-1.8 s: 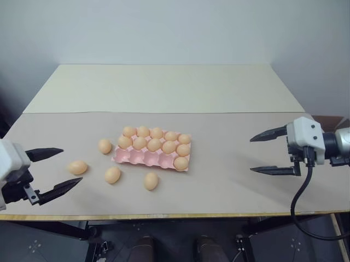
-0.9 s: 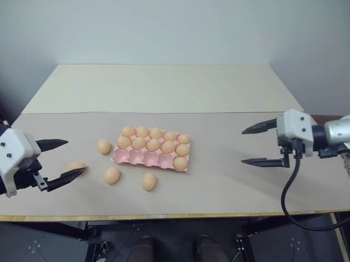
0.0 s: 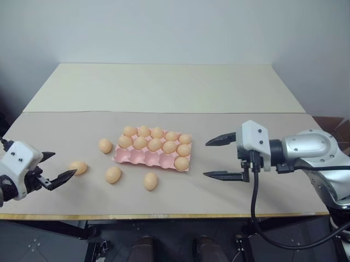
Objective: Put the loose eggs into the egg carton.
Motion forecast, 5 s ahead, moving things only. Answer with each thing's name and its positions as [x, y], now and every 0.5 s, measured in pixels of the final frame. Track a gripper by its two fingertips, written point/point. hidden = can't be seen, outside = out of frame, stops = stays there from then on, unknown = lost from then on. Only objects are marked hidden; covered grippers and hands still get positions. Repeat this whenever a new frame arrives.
brown egg: [78, 168] [78, 168] [78, 169] [94, 138] [131, 141] [160, 155] [160, 176] [152, 189] [154, 181] [155, 176] [158, 180]
brown egg: [151, 181] [151, 181] [149, 182] [151, 181] [151, 181] [151, 181] [148, 181] [140, 182] stops
left gripper: [56, 153]/[77, 169] [71, 156]/[90, 169] [84, 160]/[94, 168] [104, 127]/[113, 138] [142, 132]/[147, 145] [170, 139]/[173, 157] [161, 133]/[167, 157] [136, 132]/[142, 157] [110, 143]/[117, 169] [93, 153]/[99, 181] [91, 159]/[97, 188]
right gripper: [205, 145]/[203, 174] [207, 147]/[205, 176] [209, 148]/[206, 177] [209, 144]/[205, 174] [213, 142]/[206, 171] [216, 140]/[207, 169] [216, 139]/[207, 168] [216, 141]/[207, 169] [215, 150]/[207, 178] [210, 158]/[204, 185] [190, 166]/[184, 193]

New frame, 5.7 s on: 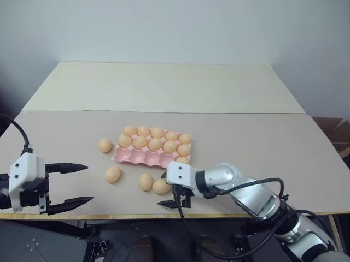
brown egg: [162, 187] [161, 186] [163, 168] [162, 152] [165, 158] [164, 160] [164, 160] [165, 159] hidden hidden hidden
brown egg: [145, 182] [144, 182] [144, 182] [144, 182] [144, 182] [143, 182] [142, 182] [143, 181] [138, 175] [134, 169] [141, 160]
left gripper: [89, 168]/[94, 197] [89, 170]/[95, 200] [87, 168]/[94, 197] [87, 167]/[94, 196] [85, 167]/[92, 196] [77, 168]/[85, 197] [75, 167]/[83, 196] [73, 172]/[80, 200] stops
right gripper: [161, 177]/[157, 203] [162, 177]/[157, 192] [164, 159]/[157, 175] [170, 142]/[163, 161] [189, 145]/[184, 170] [211, 150]/[210, 179] [182, 152]/[180, 180] [142, 164]/[139, 191] [138, 161]/[135, 185] [135, 159]/[130, 180] [137, 143]/[134, 168]

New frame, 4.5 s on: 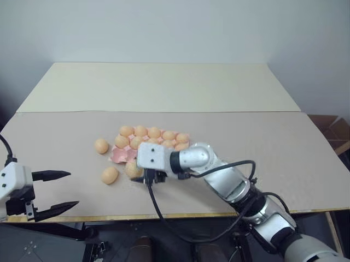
brown egg: [134, 169] [141, 160] [146, 156] [148, 157] stops
brown egg: [110, 175] [109, 176] [108, 176] [109, 176] [110, 175] [112, 175] [108, 174] [103, 174] [124, 148] [133, 151] [134, 154]
left gripper: [71, 174]/[79, 201] [72, 172]/[81, 200] [74, 171]/[82, 198] [72, 167]/[81, 193] [70, 162]/[84, 185] [97, 163]/[109, 182] [107, 164]/[119, 180] [102, 166]/[115, 178] [122, 142]/[136, 153] [138, 135]/[145, 152] [108, 144]/[117, 162]
right gripper: [135, 159]/[130, 180] [137, 143]/[134, 168] [140, 135]/[138, 162] [154, 138]/[151, 167] [192, 155]/[191, 183] [196, 151]/[192, 178] [198, 147]/[192, 173] [200, 145]/[192, 170] [200, 140]/[191, 165] [202, 141]/[192, 166] [202, 143]/[193, 170]

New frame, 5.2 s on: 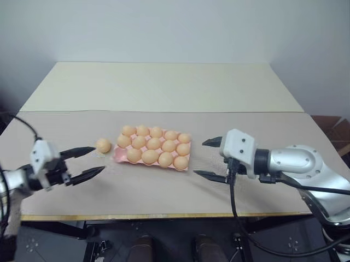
brown egg: [103, 146] [105, 145] [105, 145] [105, 145] [105, 145] [103, 145] [102, 145] [110, 143] [115, 147] [120, 151] [122, 153]
left gripper: [96, 148]/[106, 166] [80, 147]/[94, 163] [73, 140]/[93, 152] [87, 137]/[104, 147] [98, 137]/[112, 145] [105, 138]/[116, 144] [108, 137]/[117, 145] [119, 134]/[126, 144] [105, 137]/[113, 153] [90, 140]/[100, 162] [76, 142]/[87, 168]
right gripper: [202, 144]/[193, 171] [201, 145]/[195, 173] [202, 145]/[196, 172] [204, 144]/[197, 171] [206, 142]/[198, 169] [207, 141]/[199, 167] [207, 140]/[197, 166] [207, 139]/[196, 164] [214, 140]/[204, 166] [221, 141]/[212, 168] [230, 144]/[223, 173]

